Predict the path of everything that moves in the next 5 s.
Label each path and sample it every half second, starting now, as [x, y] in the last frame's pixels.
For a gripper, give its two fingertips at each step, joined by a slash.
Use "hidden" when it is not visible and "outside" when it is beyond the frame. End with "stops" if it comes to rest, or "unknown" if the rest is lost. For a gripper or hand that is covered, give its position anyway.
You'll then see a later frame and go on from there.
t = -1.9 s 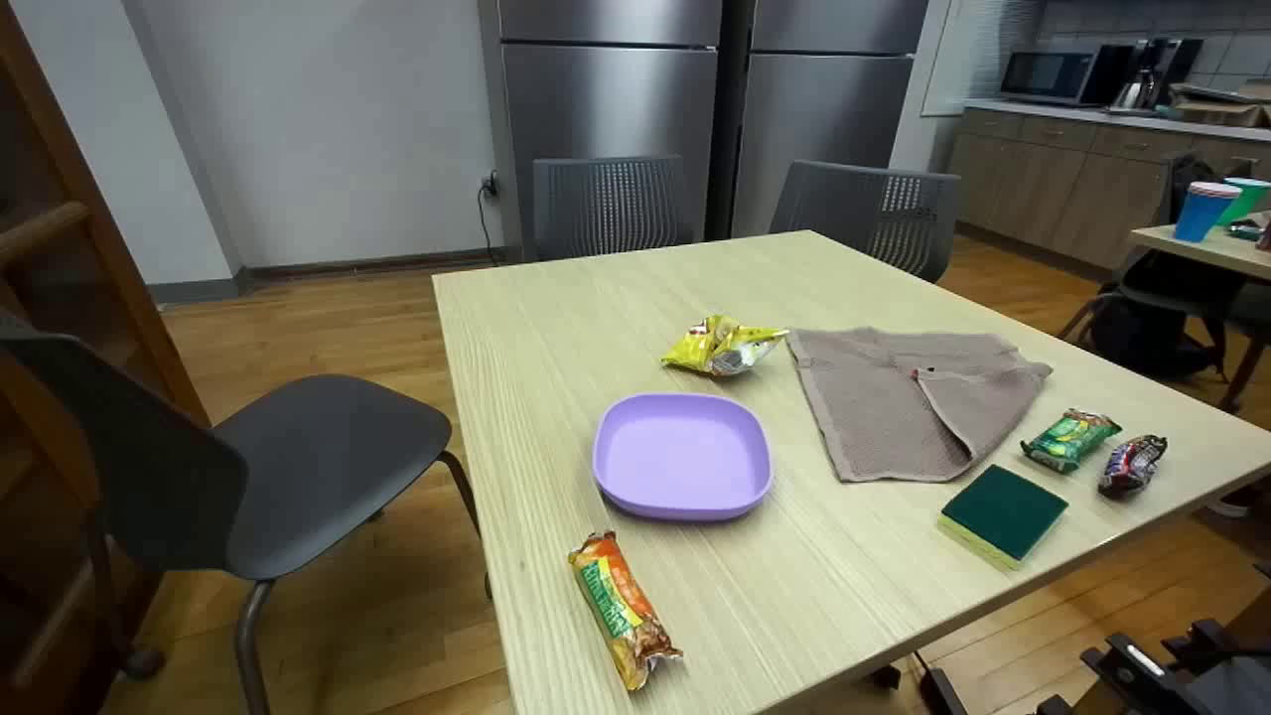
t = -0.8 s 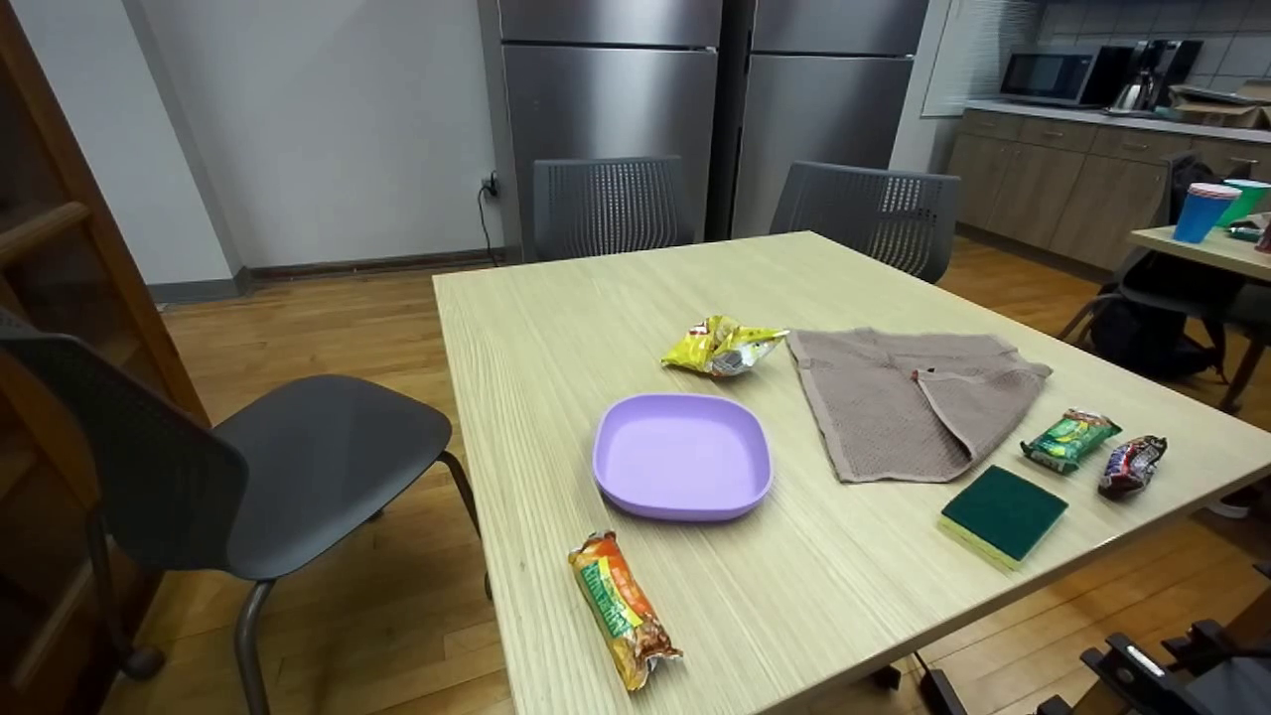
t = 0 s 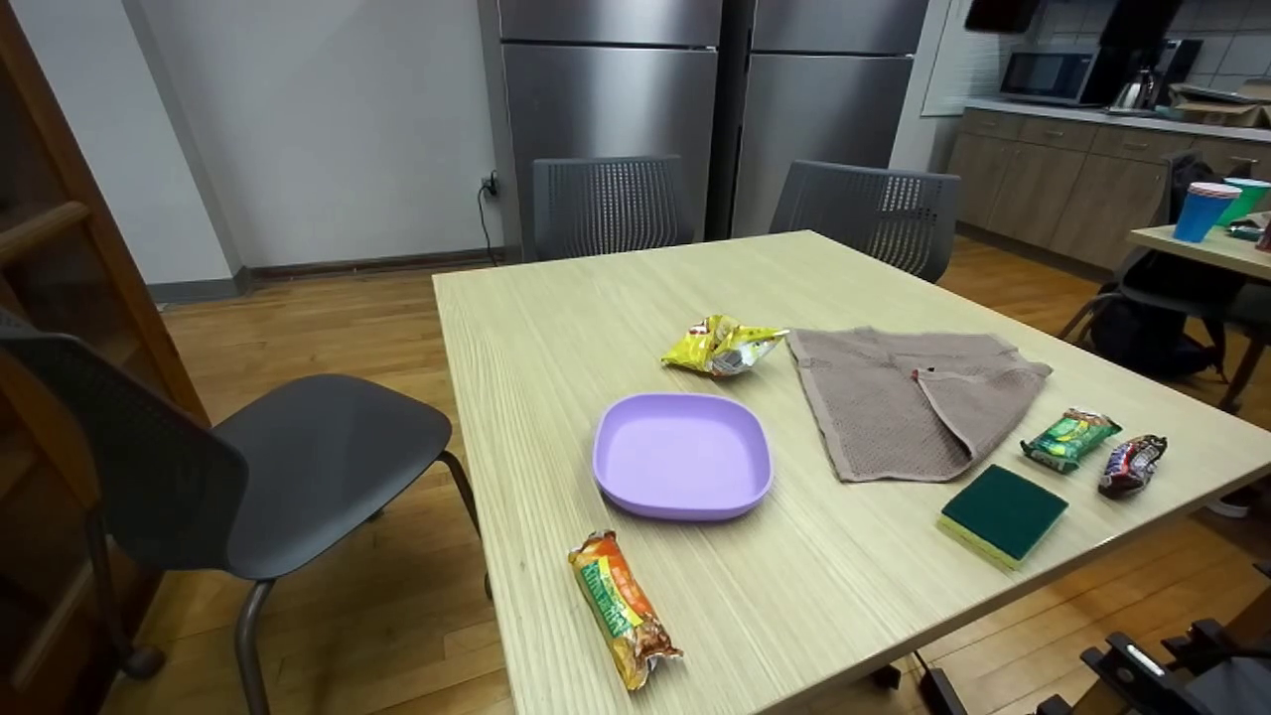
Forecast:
gripper: [1111, 45]/[1000, 33] [1024, 131]/[907, 136] [975, 229]/[862, 256] [945, 227]/[825, 253] [944, 222]/[823, 247] [945, 241]/[830, 275] [914, 288]/[810, 334] [861, 336]/[762, 386] [800, 392]/[697, 457] [755, 449]/[649, 524] [724, 497]/[617, 570]

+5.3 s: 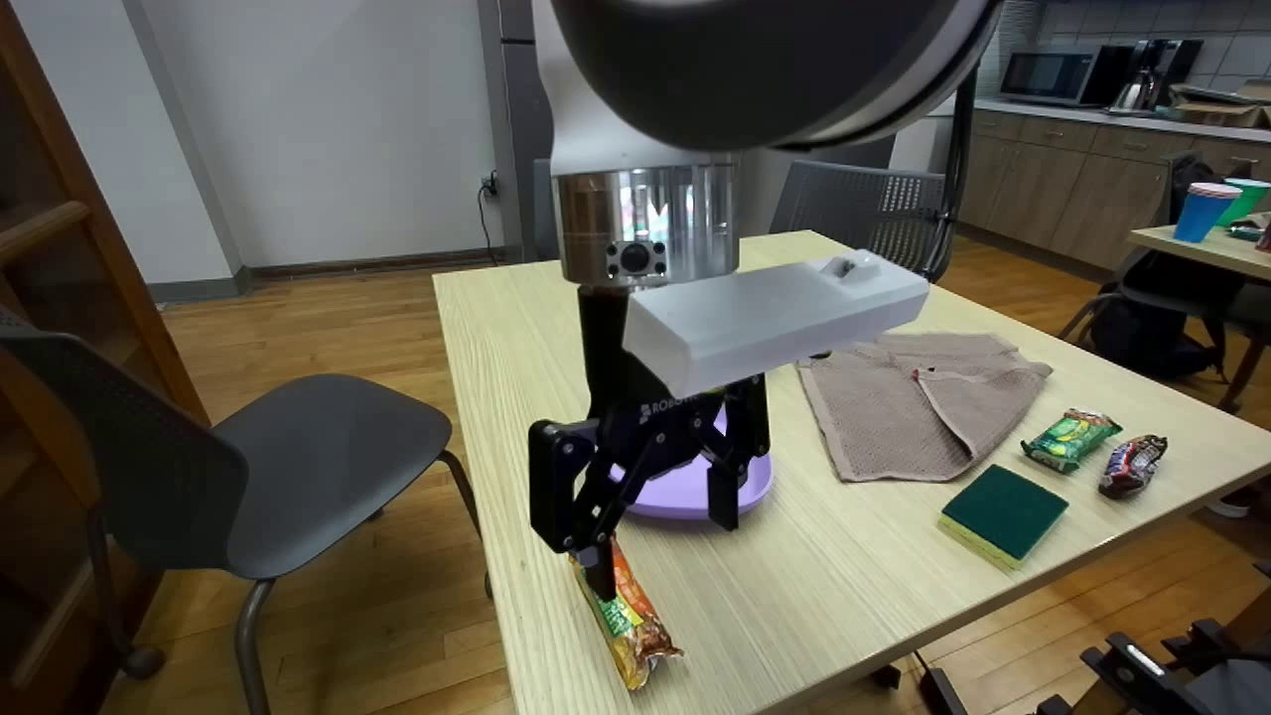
orange granola bar: [624, 610] [624, 610] [624, 610] [624, 610] [624, 610] [624, 610] [624, 610] [619, 608] [612, 606] [602, 565] [592, 510]
gripper: [715, 522]/[610, 588] [700, 554]/[595, 614] [687, 573]/[580, 630] [678, 577]/[571, 628] [671, 574]/[566, 620] [666, 567]/[564, 609] [663, 566]/[564, 606] [640, 583]/[582, 607] [622, 583]/[578, 601] [607, 549]/[565, 566] [601, 495]/[558, 508]

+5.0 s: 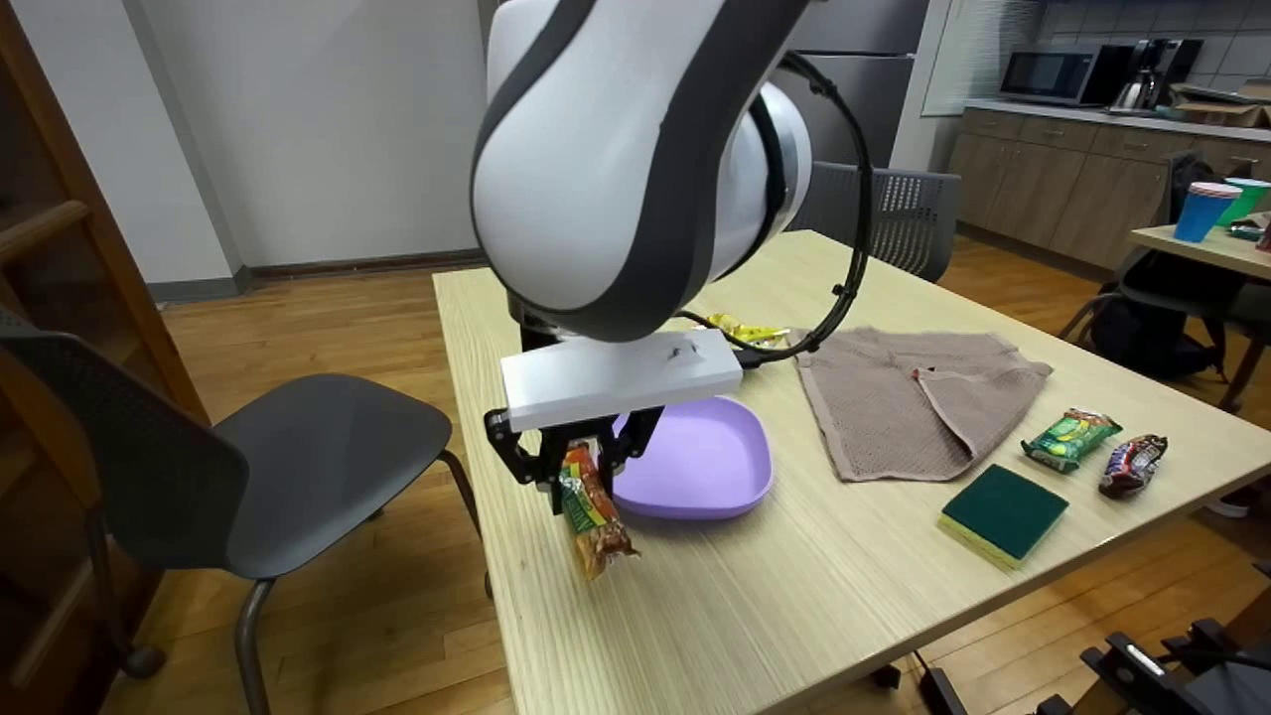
orange granola bar: [592, 510] [620, 451] [643, 434] [663, 431] [663, 439] [649, 443] [644, 450] stops
gripper: [601, 495]/[558, 508] [627, 441]/[587, 449] [655, 421]/[617, 425] [678, 429]/[641, 430] [679, 437]/[643, 437] [665, 440]/[630, 439] [662, 444]/[626, 442] [676, 435]/[603, 430] [682, 414]/[602, 406] [729, 400]/[646, 392] [803, 392]/[721, 386]

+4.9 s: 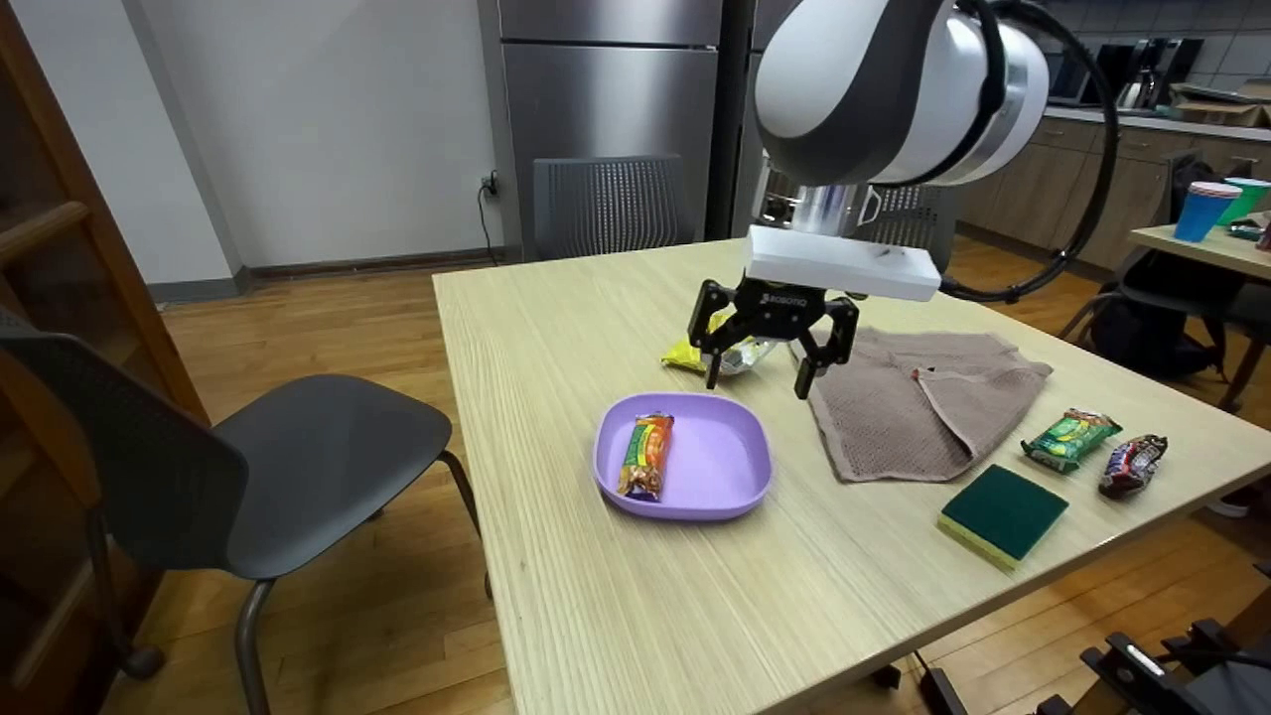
gripper: [794, 393]/[711, 387] [867, 383]/[791, 378] [930, 378]/[857, 372] [981, 378]/[907, 371] [1041, 384]/[962, 379] [1070, 395]/[987, 389] [1070, 395]/[987, 389] [1059, 386]/[975, 375] [1071, 384]/[984, 368] [1101, 400]/[1009, 380] [1120, 415]/[1026, 393]

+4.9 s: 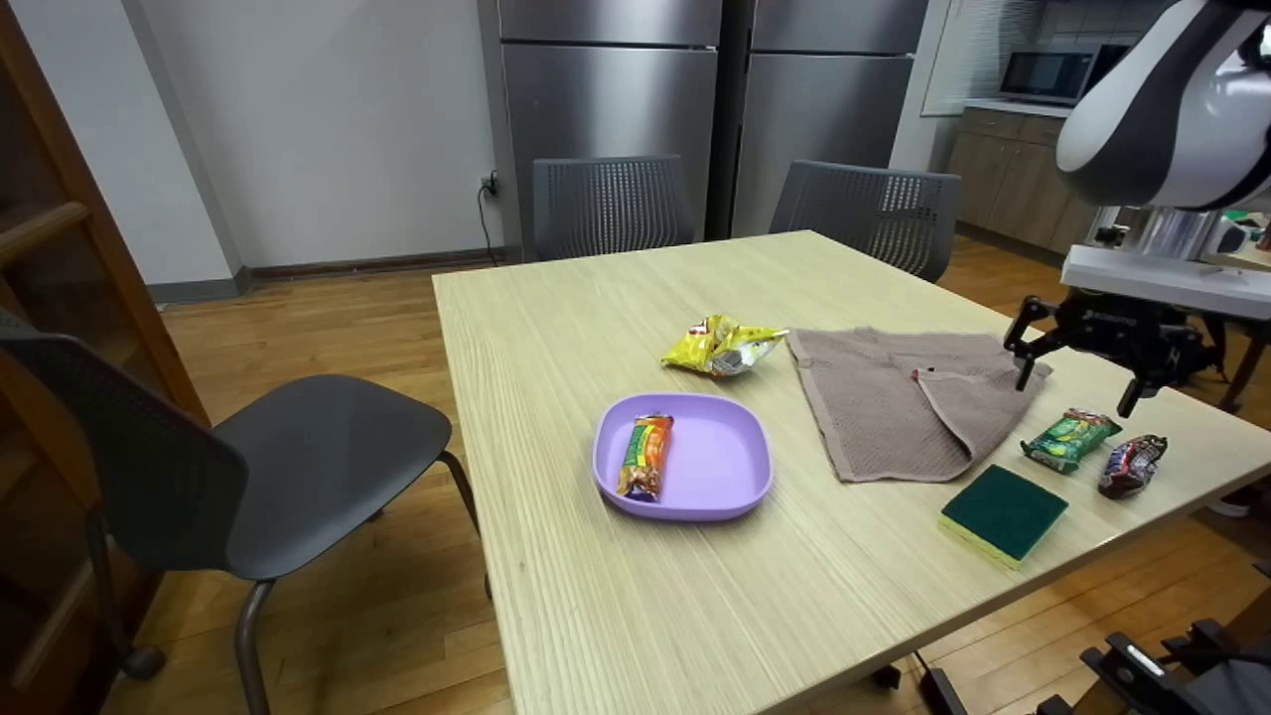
gripper: [1119, 411]/[1024, 390] [1123, 428]/[1028, 405] [1126, 440]/[1031, 415] [1124, 442]/[1030, 415] [1119, 444]/[1027, 415] [1117, 443]/[1027, 412] [1122, 446]/[1030, 415] [1119, 449]/[1028, 418] [1110, 449]/[1021, 418] stops

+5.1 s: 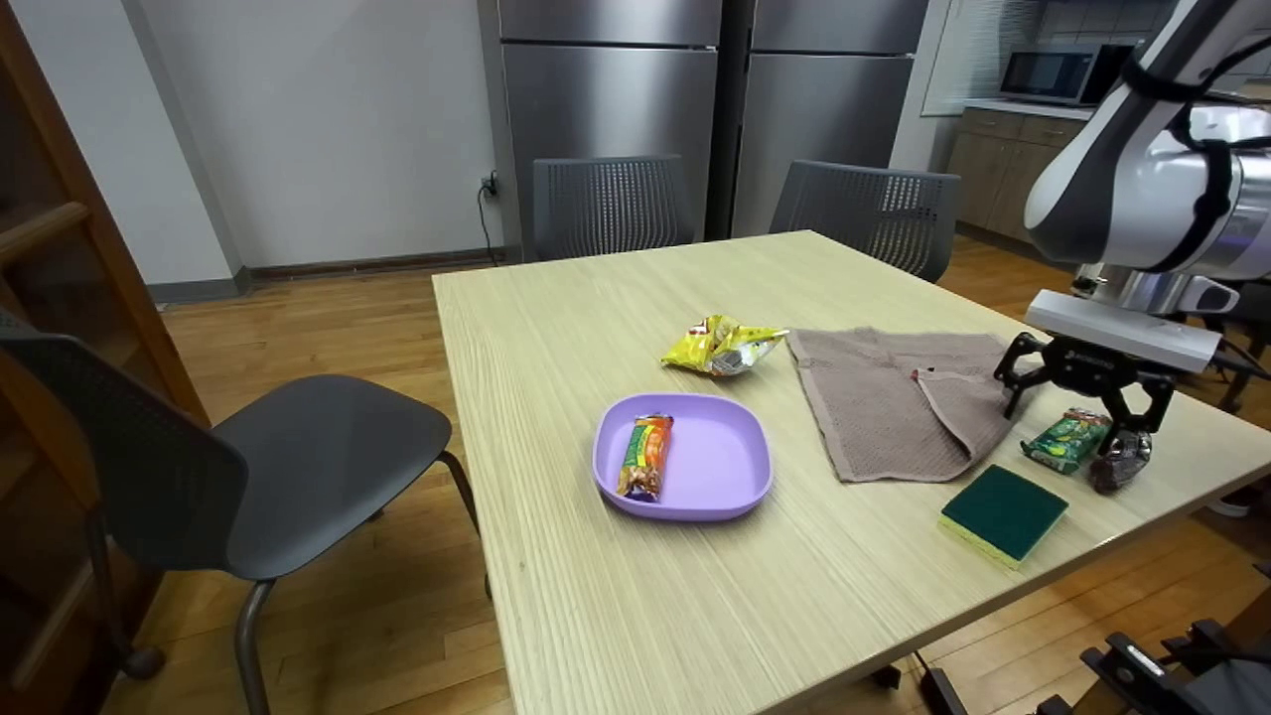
gripper: [1100, 449]/[1013, 419] [1086, 447]/[1002, 417] [1085, 447]/[1001, 417] [1089, 448]/[1005, 417] [1086, 448]/[1013, 421] [1064, 438]/[1029, 424] [1088, 444]/[1017, 417] [1101, 446]/[1015, 414] [1101, 445]/[1015, 411] [1104, 442]/[1018, 408] [1085, 440]/[1032, 418]

